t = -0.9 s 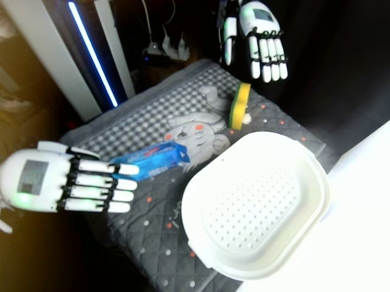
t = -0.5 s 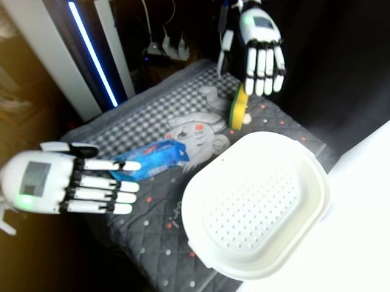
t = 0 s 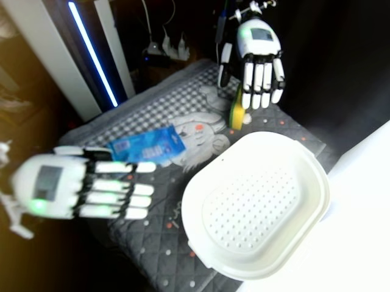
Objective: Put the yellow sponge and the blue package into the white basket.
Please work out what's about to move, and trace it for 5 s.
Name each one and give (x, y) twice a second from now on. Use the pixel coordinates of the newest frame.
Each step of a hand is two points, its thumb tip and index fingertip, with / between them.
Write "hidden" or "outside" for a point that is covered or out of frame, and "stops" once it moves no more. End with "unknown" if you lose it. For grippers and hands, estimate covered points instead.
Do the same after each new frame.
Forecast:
yellow sponge: (240, 106) (240, 106) (241, 107) (239, 108) (238, 106) (234, 103) (229, 94) (226, 91) (238, 106) (254, 126) (271, 146)
blue package: (147, 148) (146, 146) (141, 148) (139, 147) (141, 149) (138, 151) (119, 163) (106, 161) (143, 172) (192, 187) (241, 202)
white basket: (255, 205) (255, 205) (255, 205) (255, 205) (255, 205) (255, 205) (255, 205) (255, 205) (258, 207) (262, 210) (266, 214)
left robot hand: (112, 155)/(155, 167) (115, 146)/(160, 159) (123, 136)/(168, 145) (127, 126)/(174, 133) (129, 128)/(174, 136) (134, 132)/(170, 137) (126, 142)/(154, 150) (122, 136)/(148, 149) (160, 141)/(191, 155) (208, 149)/(245, 163) (256, 158)/(299, 172)
right robot hand: (222, 86)/(246, 108) (225, 91)/(249, 113) (230, 104)/(254, 126) (232, 104)/(248, 126) (236, 101)/(248, 124) (234, 97)/(242, 116) (231, 84)/(237, 106) (228, 78)/(236, 102) (237, 96)/(248, 120) (249, 119)/(262, 143) (261, 143)/(277, 165)

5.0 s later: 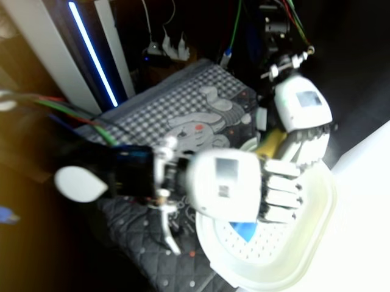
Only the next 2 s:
yellow sponge: (271, 146) (274, 169) stops
blue package: (241, 202) (267, 219) stops
left robot hand: (256, 158)/(299, 172) (248, 151)/(328, 161) (195, 137)/(269, 141) (112, 116)/(148, 115) (54, 119)/(91, 117)
right robot hand: (261, 143)/(277, 165) (242, 147)/(291, 178) (243, 107)/(292, 126) (224, 63)/(272, 57) (205, 35)/(254, 27)

